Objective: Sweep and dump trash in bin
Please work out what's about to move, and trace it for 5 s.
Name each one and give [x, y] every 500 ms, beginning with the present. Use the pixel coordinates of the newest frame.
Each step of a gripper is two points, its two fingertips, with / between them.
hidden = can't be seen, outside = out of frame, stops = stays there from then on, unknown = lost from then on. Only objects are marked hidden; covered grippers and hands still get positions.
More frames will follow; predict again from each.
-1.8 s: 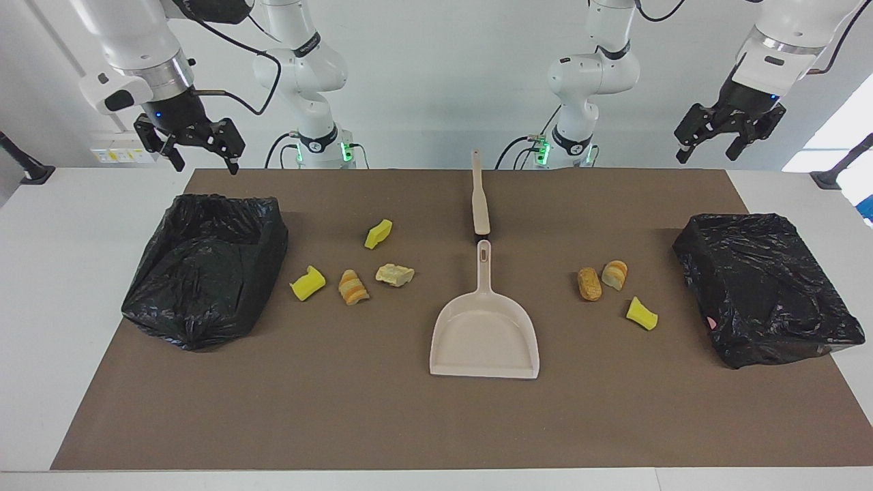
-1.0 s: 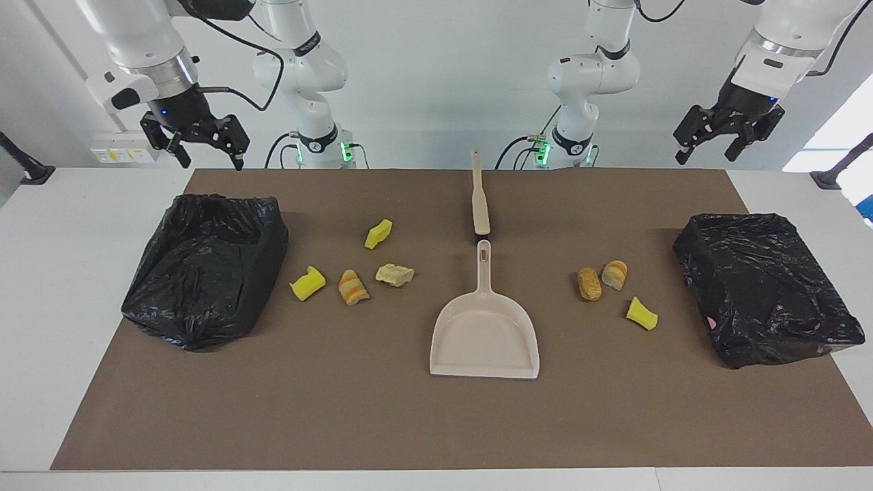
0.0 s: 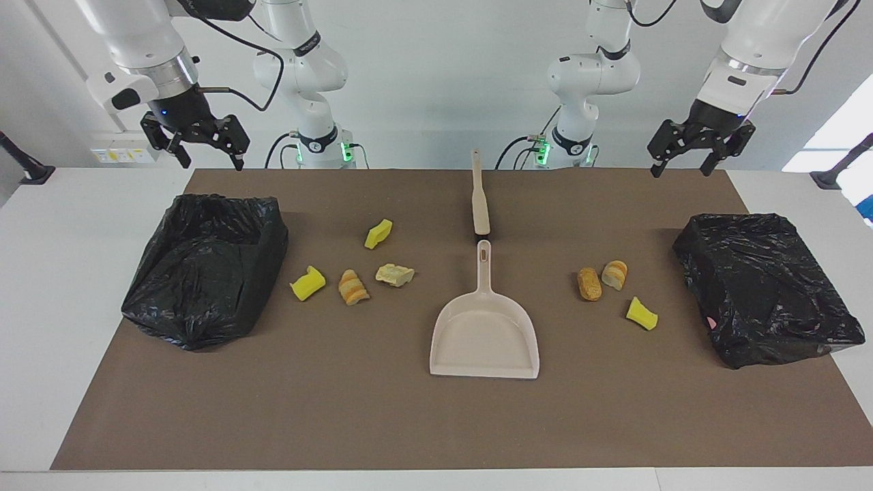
beige hand brush: [480, 202] [480, 202] [480, 202] [480, 202] [480, 202] [479, 202] [489, 204] [530, 202] [592, 212] [655, 242] [665, 254]
robot's left gripper: [659, 174]/[705, 172] [559, 178]/[601, 176] [499, 164]/[536, 165] [466, 178]/[499, 178] [455, 172]/[486, 172] [462, 174]/[479, 174] [477, 176]/[486, 175] [506, 161]/[516, 160] [581, 168]/[592, 168] [640, 195]/[652, 195] [661, 209]/[673, 210]
robot's right gripper: [189, 165]/[239, 167] [190, 165]/[239, 167] [190, 165]/[239, 167] [196, 165]/[245, 167] [211, 176]/[260, 177] [248, 211]/[295, 211] [286, 231]/[332, 231] [347, 236]/[392, 237] [382, 251]/[425, 254] [431, 264]/[472, 268] [460, 266]/[499, 270]

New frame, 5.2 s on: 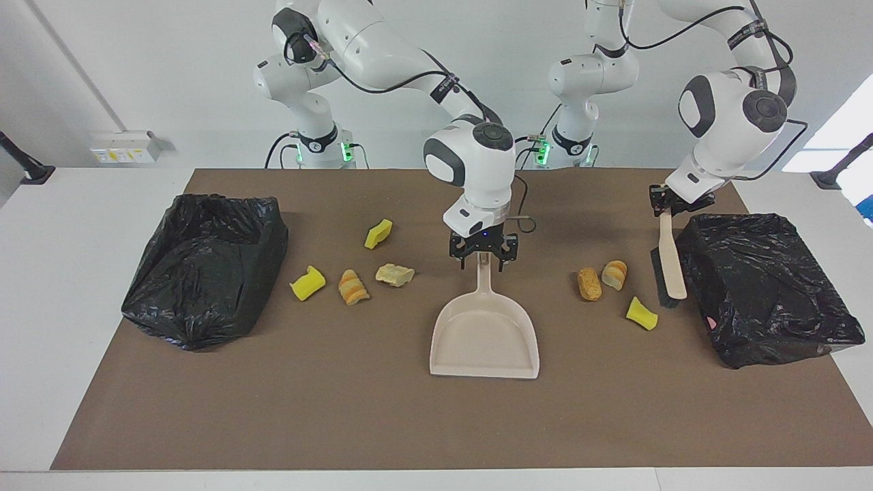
beige dustpan: [484, 327] [484, 327] [481, 327] [479, 327] [453, 309] [442, 283] [443, 265] [446, 265] [447, 265] [452, 265] [459, 266]
beige hand brush: [670, 261] [670, 261] [673, 264] [686, 278] [663, 287] [635, 281] [608, 272] [607, 268] [613, 266] [573, 260] [520, 249]
brown bread roll: [589, 284] [589, 284] [589, 284] [589, 284] [589, 284] [586, 282] [578, 282] [572, 282] [572, 282] [545, 280] [500, 277]
striped croissant piece: [615, 274] [615, 274] [615, 274] [615, 274] [615, 274] [604, 268] [585, 262] [573, 259] [573, 259] [567, 257] [558, 254]
yellow sponge piece: [641, 314] [641, 314] [641, 314] [641, 314] [636, 312] [615, 308] [588, 304] [576, 301] [578, 301] [557, 303] [522, 305]
robot's left gripper: [658, 215]/[669, 216] [658, 214]/[669, 216] [660, 217]/[671, 218] [660, 242]/[671, 240] [645, 251]/[655, 250] [616, 238]/[627, 238] [589, 229]/[599, 229] [584, 227]/[594, 226] [596, 226]/[605, 224] [557, 230]/[567, 229] [505, 215]/[514, 215]
robot's right gripper: [464, 267]/[499, 270] [468, 271]/[493, 273] [475, 272]/[487, 273] [456, 268]/[469, 266] [403, 256]/[415, 250] [388, 249]/[396, 239] [386, 242]/[389, 231] [394, 257]/[395, 246] [395, 259]/[396, 248] [395, 259]/[396, 248] [408, 259]/[410, 249]

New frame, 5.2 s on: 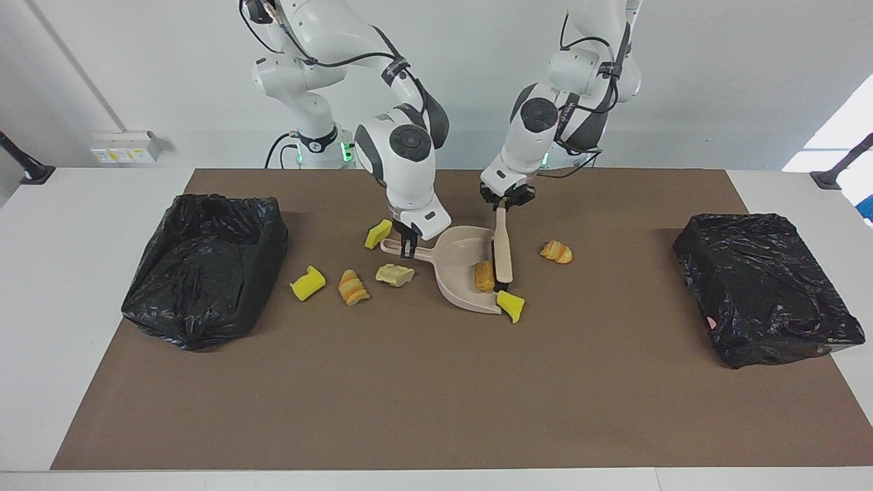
beige hand brush: [502, 245] [502, 236] [557, 235] [561, 239] [523, 238] [499, 233] [515, 224] [526, 218] [508, 224] [487, 231] [513, 252]
brown bread roll: [484, 276] [479, 277] [476, 276] [477, 276] [477, 276] [477, 276] [474, 275] [470, 274] [466, 277] stops
striped croissant piece: [555, 252] [555, 252] [555, 252] [541, 252] [520, 248] [514, 245] [514, 245] [513, 245] [490, 248] [458, 250] [450, 251]
robot's left gripper: [494, 209]/[504, 210] [491, 196]/[501, 197] [534, 200]/[542, 196] [537, 211]/[545, 207] [491, 205]/[500, 202] [463, 200]/[471, 198] [488, 188]/[496, 185] [499, 181]/[507, 177] [477, 197]/[485, 195] [460, 200]/[469, 199] [501, 212]/[511, 212]

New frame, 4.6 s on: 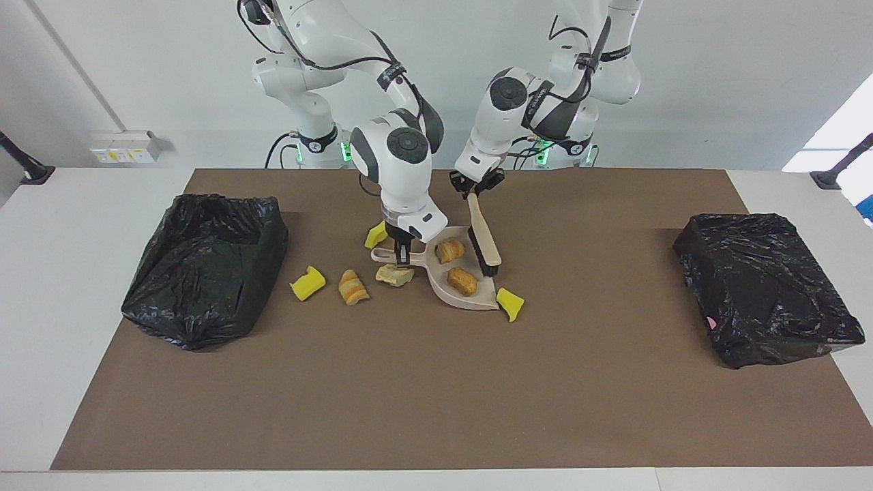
beige dustpan: [453, 266] [453, 266] [453, 265] [453, 265] [451, 266] [447, 269] [425, 268] [379, 257] [317, 243] [248, 228] [190, 228]
beige hand brush: [482, 233] [522, 258] [542, 286] [518, 274] [518, 267] [520, 261] [539, 241] [497, 218] [474, 212] [462, 211] [458, 212]
brown bread roll: [461, 281] [461, 281] [461, 281] [460, 281] [451, 277] [440, 276] [417, 275] [371, 264] [309, 250] [240, 236] [183, 233]
striped croissant piece: [450, 251] [450, 251] [450, 250] [450, 250] [449, 250] [446, 252] [426, 250] [383, 238] [325, 223] [258, 210] [205, 210]
yellow sponge piece: [510, 304] [509, 304] [508, 304] [494, 293] [483, 286] [471, 282] [451, 280] [407, 268] [347, 253] [277, 237] [217, 240]
robot's left gripper: [463, 198]/[473, 197] [516, 221]/[526, 222] [543, 248]/[553, 250] [525, 232]/[535, 235] [500, 218]/[510, 220] [507, 222]/[518, 221] [526, 200]/[537, 199] [482, 179]/[492, 178] [461, 180]/[470, 179] [450, 179]/[459, 179] [448, 186]/[459, 185]
robot's right gripper: [401, 266]/[401, 256] [401, 266]/[401, 255] [400, 264]/[401, 253] [400, 264]/[401, 253] [399, 264]/[399, 254] [394, 266]/[395, 255] [367, 265]/[369, 254] [314, 250]/[316, 239] [243, 239]/[246, 226] [170, 228]/[174, 215] [93, 212]/[98, 200]

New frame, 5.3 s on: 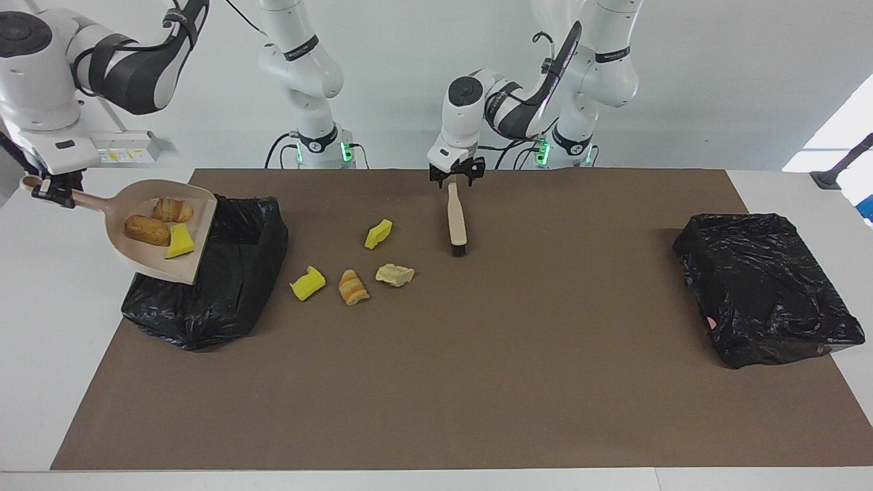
beige dustpan: [153, 228] [150, 229] [155, 225] [143, 221] [169, 224] [204, 242] [260, 258] [313, 276] [382, 303] [432, 313] [462, 319]
brown bread roll: [147, 230] [183, 240] hidden hidden hidden hidden hidden hidden hidden hidden hidden
striped croissant piece: [172, 210] [198, 221] [247, 229] [245, 232] [245, 232] hidden hidden [245, 232] stops
yellow sponge piece: [180, 241] [201, 271] [207, 274] [194, 269] [194, 269] hidden [194, 269] stops
robot's left gripper: [440, 186]/[466, 185] [447, 192]/[478, 188] [488, 221]/[520, 212] [552, 216]/[586, 209] [598, 195]/[636, 192] [653, 174]/[696, 173] [675, 191]/[722, 189] [676, 197]/[724, 195] [671, 193]/[718, 193] [668, 191]/[715, 191] [669, 172]/[715, 172]
robot's right gripper: [68, 204]/[75, 192] [74, 192]/[84, 181] [80, 190]/[88, 178] [64, 181]/[72, 170] [92, 185]/[102, 174] [135, 194]/[147, 185] [217, 197]/[232, 192] [290, 212]/[305, 209] [366, 240]/[380, 239] [426, 251]/[439, 251] [455, 261]/[468, 261]

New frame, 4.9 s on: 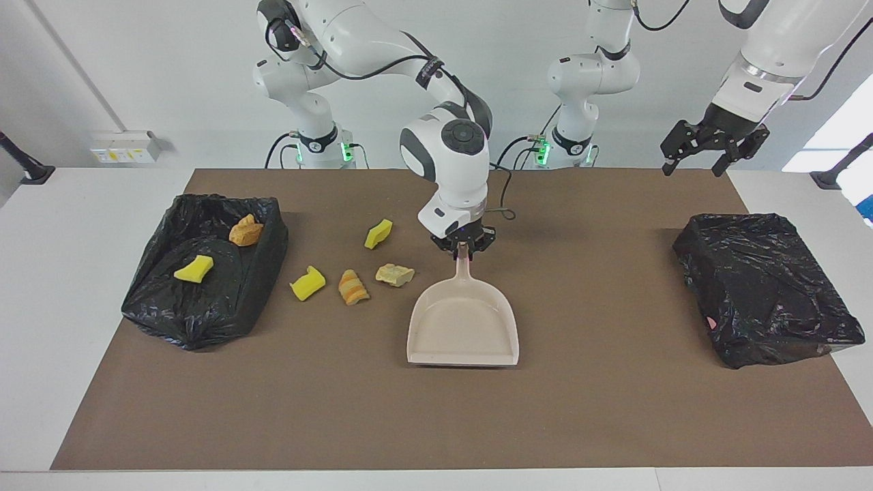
robot's right gripper: [457, 258]/[469, 258] [455, 270]/[468, 270] [450, 269]/[477, 269] [446, 243]/[485, 243] [415, 204]/[454, 207] [426, 180]/[461, 180] [433, 181]/[466, 178] [437, 189]/[466, 187] [442, 190]/[465, 188] [445, 185]/[459, 184] [443, 179]/[452, 179]

